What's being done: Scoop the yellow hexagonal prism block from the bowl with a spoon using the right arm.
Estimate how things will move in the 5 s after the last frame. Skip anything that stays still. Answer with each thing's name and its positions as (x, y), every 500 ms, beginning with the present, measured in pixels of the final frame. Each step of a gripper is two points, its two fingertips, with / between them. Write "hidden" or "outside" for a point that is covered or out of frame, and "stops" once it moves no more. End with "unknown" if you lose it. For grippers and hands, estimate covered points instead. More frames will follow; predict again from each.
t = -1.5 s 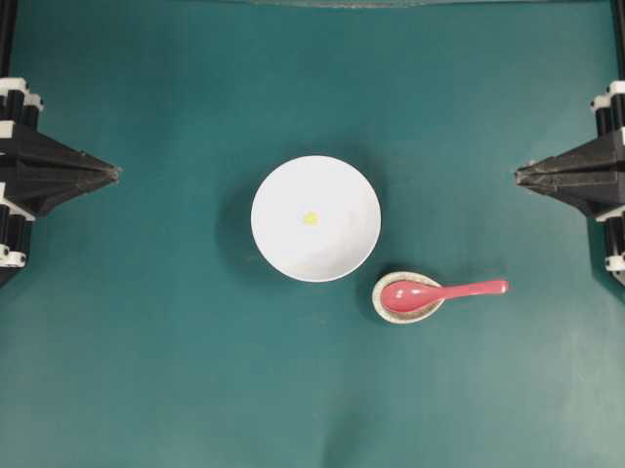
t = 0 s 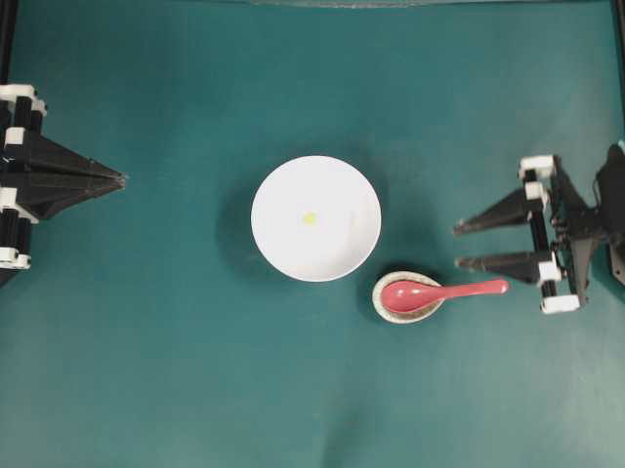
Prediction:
red spoon: (439, 293) (439, 293) (439, 293) (439, 293) (439, 293) (439, 293) (437, 278) (413, 220) (396, 209) (382, 211) (367, 213)
robot's left gripper: (118, 166)/(117, 177) (118, 166)/(117, 177) (118, 166)/(117, 177) (118, 166)/(117, 177) (118, 166)/(117, 177) (117, 167)/(116, 178) (106, 163)/(105, 174) (114, 164)/(113, 175) (117, 166)/(117, 177) stops
robot's right gripper: (469, 276)/(460, 218) (465, 307)/(456, 253) (458, 310)/(453, 259) (455, 313)/(450, 263) (454, 315)/(449, 266) (453, 309)/(450, 275) (455, 299)/(451, 264) (428, 234)/(431, 199) (404, 215)/(410, 181) (382, 221)/(388, 188) (372, 224)/(377, 192)

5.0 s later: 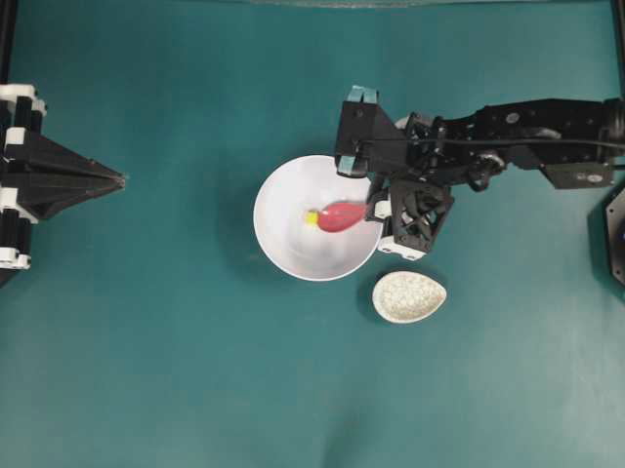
red spoon: (367, 213) (344, 210) (328, 207) (316, 205) (315, 209) (318, 207) (327, 197) (338, 186) (348, 173) (347, 169) (345, 166)
yellow hexagonal prism block: (311, 217) (289, 216) (274, 213) (267, 209) (278, 211) (283, 208) (291, 198) (299, 186) (308, 174) (307, 168) (305, 165)
robot's right gripper: (372, 224)/(377, 192) (348, 219)/(354, 187) (331, 219)/(337, 187) (321, 218)/(328, 187) (320, 224)/(327, 192) (323, 222)/(331, 190) (338, 214)/(346, 181) (354, 201)/(361, 166) (370, 194)/(376, 156) (371, 189)/(376, 150) (369, 186)/(374, 147)

